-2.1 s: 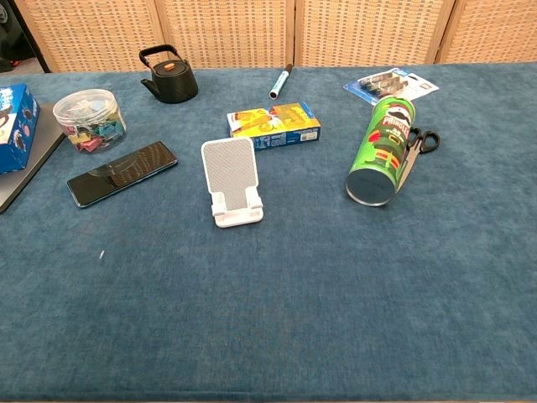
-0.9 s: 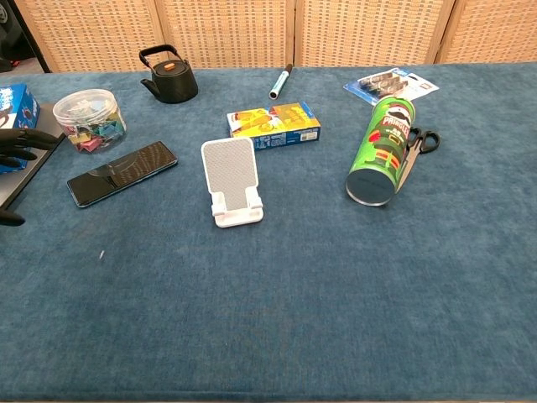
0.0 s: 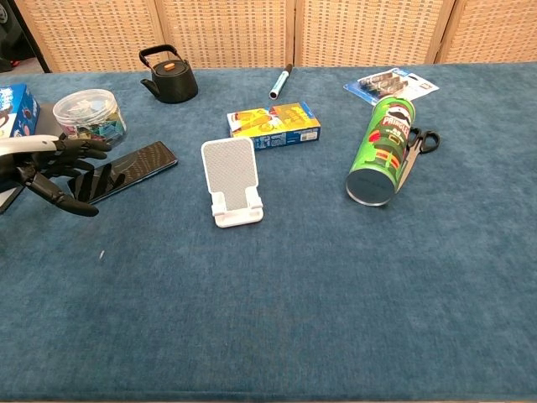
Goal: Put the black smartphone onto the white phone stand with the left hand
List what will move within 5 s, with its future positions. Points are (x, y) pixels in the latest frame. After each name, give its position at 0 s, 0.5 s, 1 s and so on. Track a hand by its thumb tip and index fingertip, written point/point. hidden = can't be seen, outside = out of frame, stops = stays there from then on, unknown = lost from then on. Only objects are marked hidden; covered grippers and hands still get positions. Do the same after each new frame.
black smartphone: (122, 174) (136, 178) (153, 184) (165, 188) (165, 188) (165, 188) (165, 188) (165, 188) (164, 189) (157, 187) (142, 152)
left robot hand: (97, 212)/(111, 147) (110, 230)/(127, 159) (121, 251)/(146, 173) (125, 263)/(164, 175) (91, 216)/(144, 130) (96, 173)/(176, 118) (105, 198)/(188, 154) (121, 205)/(206, 169) (126, 207)/(206, 175) (127, 202)/(190, 176) (117, 166)/(170, 140)

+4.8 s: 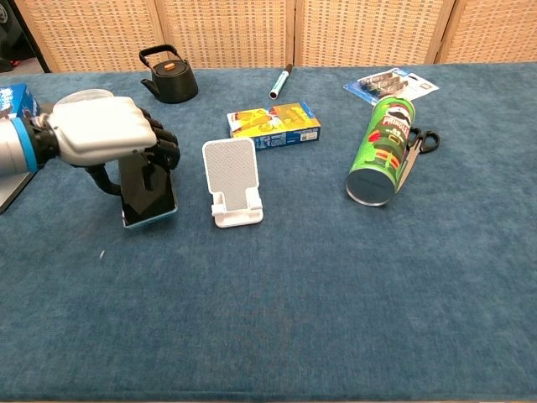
black smartphone: (146, 177) (135, 114) (162, 77) (214, 91) (234, 104) (229, 117) (226, 128) (231, 137) (230, 138) (233, 140) (237, 146)
left robot hand: (122, 192)/(173, 167) (109, 127)/(166, 98) (133, 84)/(196, 61) (180, 102)/(255, 78) (201, 117)/(277, 98) (198, 131)/(273, 119) (196, 143)/(269, 135) (201, 156)/(270, 151) (201, 160)/(269, 154) (205, 164)/(272, 157) (208, 169)/(277, 162)

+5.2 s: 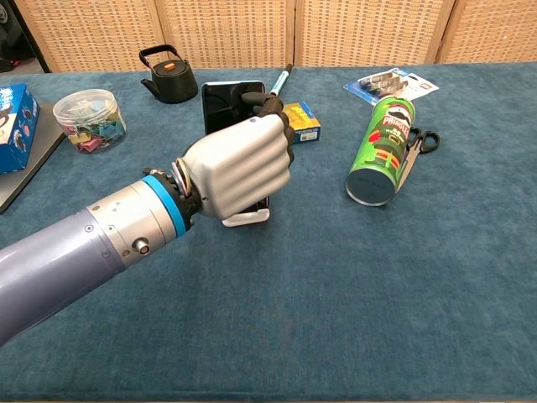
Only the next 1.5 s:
left robot hand: (207, 170)/(277, 164) (207, 165)/(300, 150) (193, 139)/(315, 103) (147, 74)/(271, 23)

